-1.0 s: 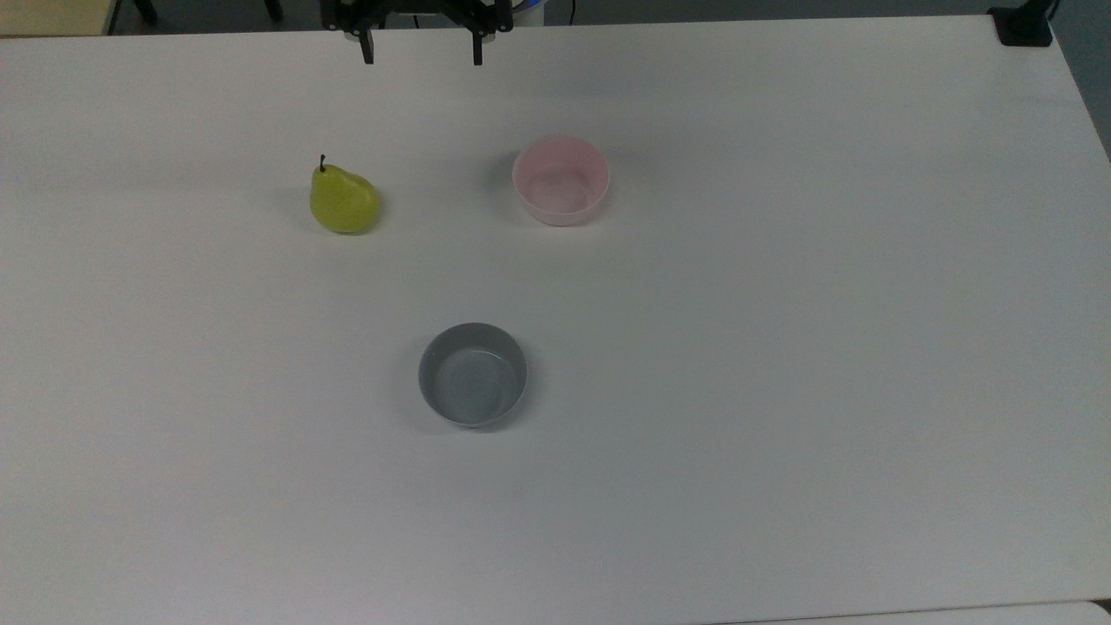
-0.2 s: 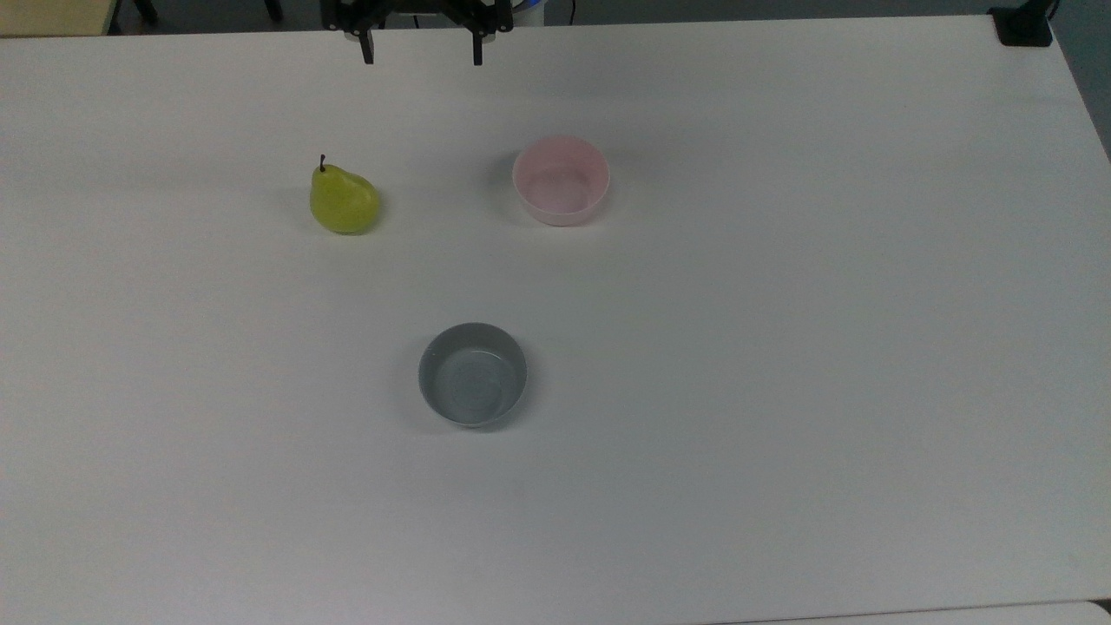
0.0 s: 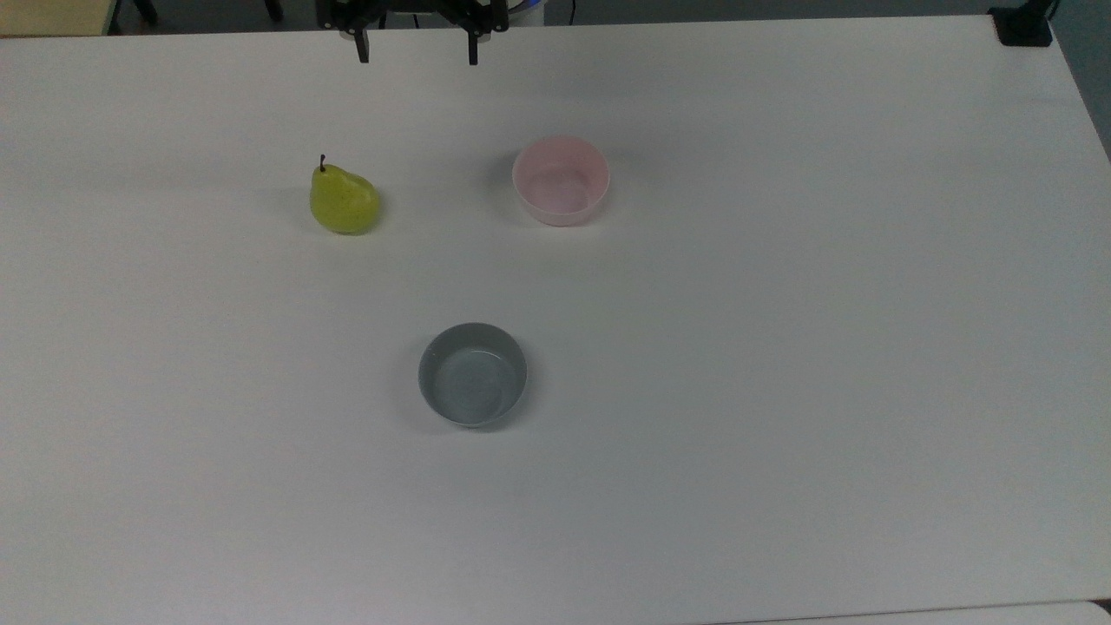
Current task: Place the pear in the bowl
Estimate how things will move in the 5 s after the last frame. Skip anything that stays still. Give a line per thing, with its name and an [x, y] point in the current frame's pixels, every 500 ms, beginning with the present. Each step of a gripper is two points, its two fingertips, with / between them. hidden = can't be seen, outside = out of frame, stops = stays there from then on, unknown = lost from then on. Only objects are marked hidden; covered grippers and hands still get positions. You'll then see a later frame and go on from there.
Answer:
green pear: [345, 200] [345, 200] [345, 200] [345, 200] [345, 200] [349, 197] [352, 198] [341, 190] [306, 128] [329, 77] [448, 69]
gripper: [369, 56]/[468, 60] [293, 41]/[391, 46] [257, 76]/[344, 75] [288, 132]/[366, 130] [308, 183]/[382, 179] [318, 205]/[390, 202] [326, 210]/[391, 206] [317, 208]/[383, 205] [270, 135]/[348, 135] [278, 73]/[365, 72] [412, 82]/[498, 76]

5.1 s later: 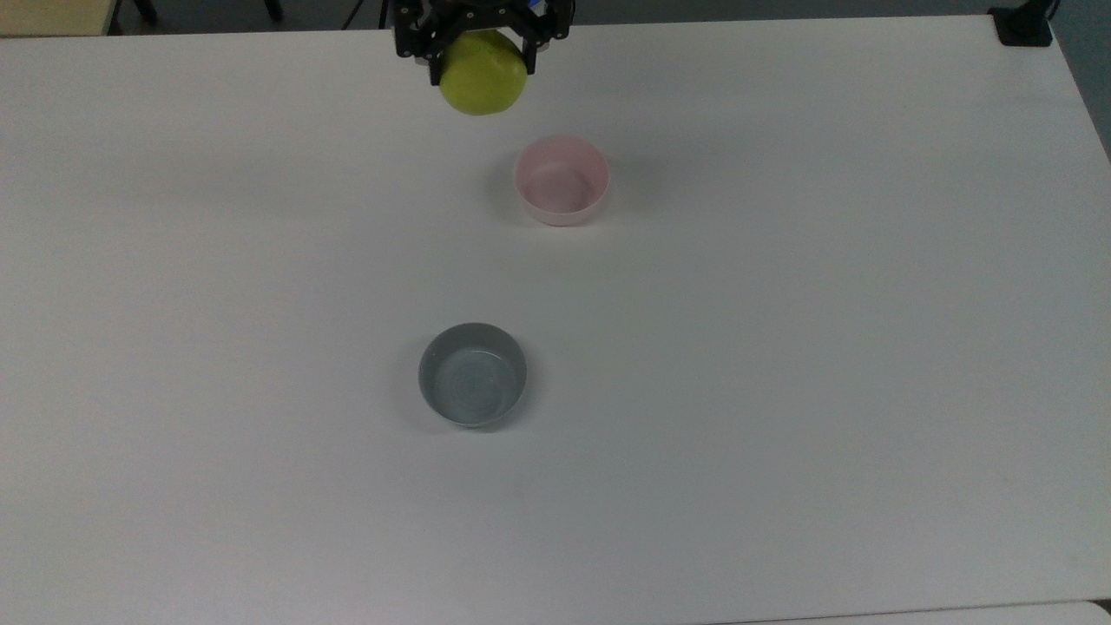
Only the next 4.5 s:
green pear: [483, 69] [545, 48] [550, 84] [562, 149] [561, 165] [559, 168] [556, 179] stops
gripper: [438, 78]/[524, 71] [504, 59]/[586, 46] [516, 98]/[588, 83] [535, 166]/[599, 155] [537, 186]/[600, 176] [537, 190]/[599, 180] [535, 189]/[601, 179] [535, 187]/[605, 177] [524, 144]/[606, 137] [453, 89]/[549, 91]

